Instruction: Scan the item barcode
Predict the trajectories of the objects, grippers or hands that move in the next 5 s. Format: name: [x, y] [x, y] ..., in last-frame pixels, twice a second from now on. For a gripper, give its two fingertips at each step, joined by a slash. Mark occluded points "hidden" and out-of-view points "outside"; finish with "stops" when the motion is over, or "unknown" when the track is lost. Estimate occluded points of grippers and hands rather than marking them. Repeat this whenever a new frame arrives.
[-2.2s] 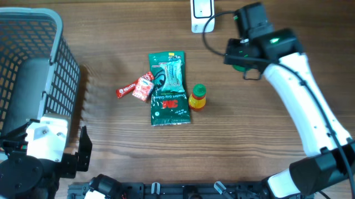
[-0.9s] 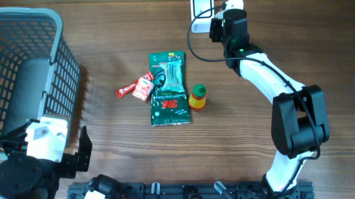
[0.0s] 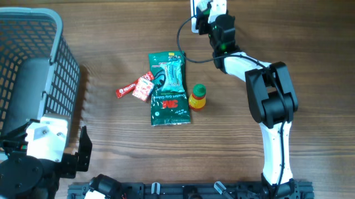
robot's right gripper: [197, 7]/[213, 4] [196, 3]/outside outside outside [338, 47]/[352, 59] outside outside outside outside [314, 25]/[321, 54] [207, 45]/[231, 55]

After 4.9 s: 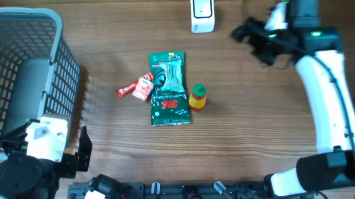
red sauce bottle with green cap: [197, 98] [197, 98] [197, 98] [197, 98] [197, 98] [199, 96] [206, 91] [213, 87] [216, 85] stops
robot's right gripper: [225, 37]/[246, 52] [185, 76]/[207, 63] [190, 94]/[203, 73] [187, 102]/[196, 85] [194, 98]/[202, 85] [196, 93]/[202, 86] [201, 86]/[210, 83] [212, 75]/[226, 80] [201, 65]/[226, 79] [199, 59]/[227, 64] [240, 34]/[255, 58]

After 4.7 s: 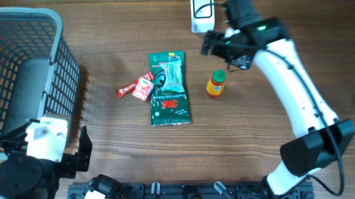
red sauce bottle with green cap: [216, 85] [216, 85] [216, 85] [216, 85] [214, 85] [212, 85] [214, 89] [213, 92] stops
robot's right gripper: [205, 49]/[231, 60] [242, 35]/[255, 61] [234, 49]/[246, 74] [221, 65]/[233, 87] [213, 67]/[227, 88] [205, 79]/[221, 98] [204, 83]/[217, 100] [205, 86]/[213, 98] [205, 91]/[213, 104] [204, 94]/[212, 109] [204, 93]/[211, 107]

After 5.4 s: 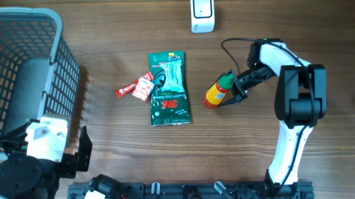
red sauce bottle with green cap: [218, 92] [237, 75] [235, 55] [227, 37] [219, 14] [209, 6] [204, 4] [231, 16] [278, 38] [310, 59] [318, 68]
robot's right gripper: [211, 89]/[219, 103] [234, 69]/[241, 84] [242, 47]/[245, 63] [237, 26]/[239, 43] outside/[233, 16] outside/[226, 8] outside/[218, 5] outside/[228, 13] [283, 21]/[283, 37] [335, 51]/[333, 61] [329, 51]/[328, 76]

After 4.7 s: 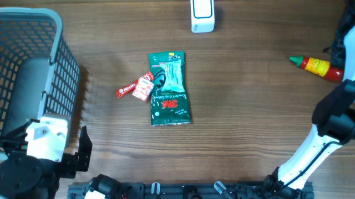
red sauce bottle with green cap: [318, 67] [318, 68] [320, 74] [346, 89] [352, 92] stops
robot's right gripper: [347, 53]/[344, 69] [315, 54]/[314, 77] [318, 69]/[317, 80] [350, 86]/[348, 97] outside outside [263, 30]/[277, 54] [177, 42]/[204, 48] [166, 63]/[185, 60] [161, 71]/[176, 66] [163, 77]/[175, 72]

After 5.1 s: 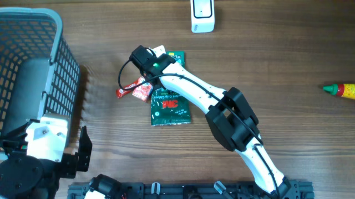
light teal packet: [172, 76] [172, 75] [175, 69] [177, 64] [170, 60] [167, 65] [169, 76] [174, 84] [192, 84] [215, 68] [215, 42]
robot's right gripper: [164, 78]/[175, 73] [172, 77]/[175, 76] [166, 73]/[169, 73] [175, 63]/[177, 63] [167, 59]/[168, 60] [165, 67]/[165, 69] [165, 72]/[166, 74] [172, 84]/[173, 85] [188, 85]/[191, 85] [214, 68]/[217, 68] [216, 28]/[220, 29]

